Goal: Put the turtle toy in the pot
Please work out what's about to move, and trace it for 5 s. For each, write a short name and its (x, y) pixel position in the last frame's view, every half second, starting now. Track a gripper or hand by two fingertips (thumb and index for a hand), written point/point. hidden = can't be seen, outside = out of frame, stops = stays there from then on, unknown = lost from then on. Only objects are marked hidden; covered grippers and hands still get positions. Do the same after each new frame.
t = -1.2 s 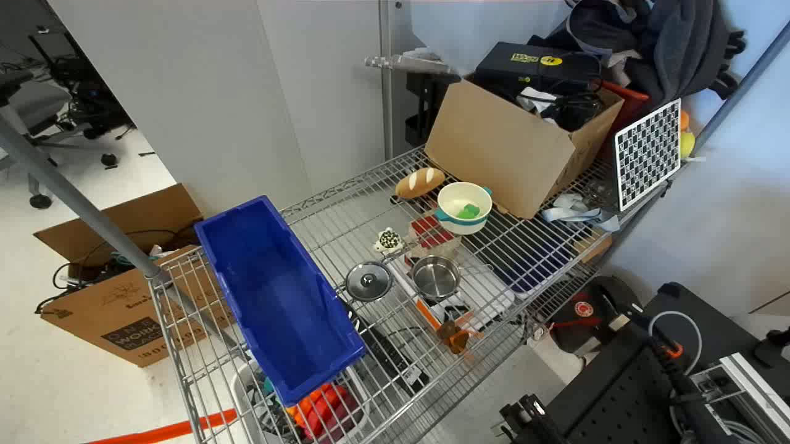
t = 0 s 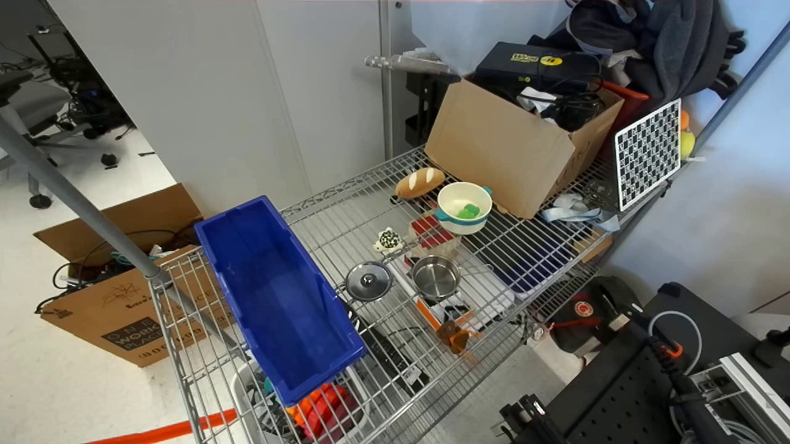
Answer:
black and white spotted turtle toy: (388, 241) (388, 241) (388, 241) (388, 241) (388, 241) (388, 241) (388, 241) (395, 215) (402, 190) (440, 180) (470, 204)
human hand: outside outside outside (723, 260)/(701, 249) (708, 267)/(688, 257) (684, 276)/(667, 268) (660, 286)/(647, 280) outside outside outside outside
gripper: outside outside/(785, 221) (586, 187)/(535, 203) (478, 201)/(431, 212) (429, 217)/(387, 226) (413, 232)/(375, 241) (404, 235)/(378, 241) (392, 232)/(385, 233) (389, 190)/(384, 191) (444, 174)/(440, 174) (477, 203)/(473, 203)

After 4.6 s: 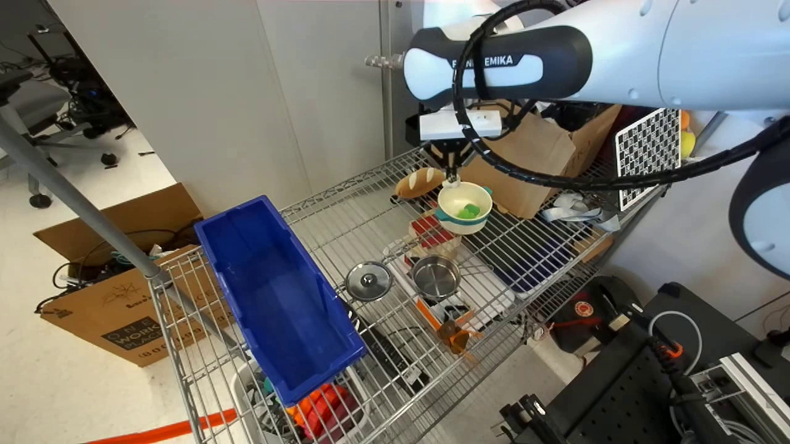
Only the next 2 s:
black and white spotted turtle toy: (452, 180) (473, 208) stops
gripper: (454, 178)/(450, 179) (479, 207)/(475, 207) (483, 207)/(468, 209) (489, 199)/(453, 204) (485, 185)/(442, 191)

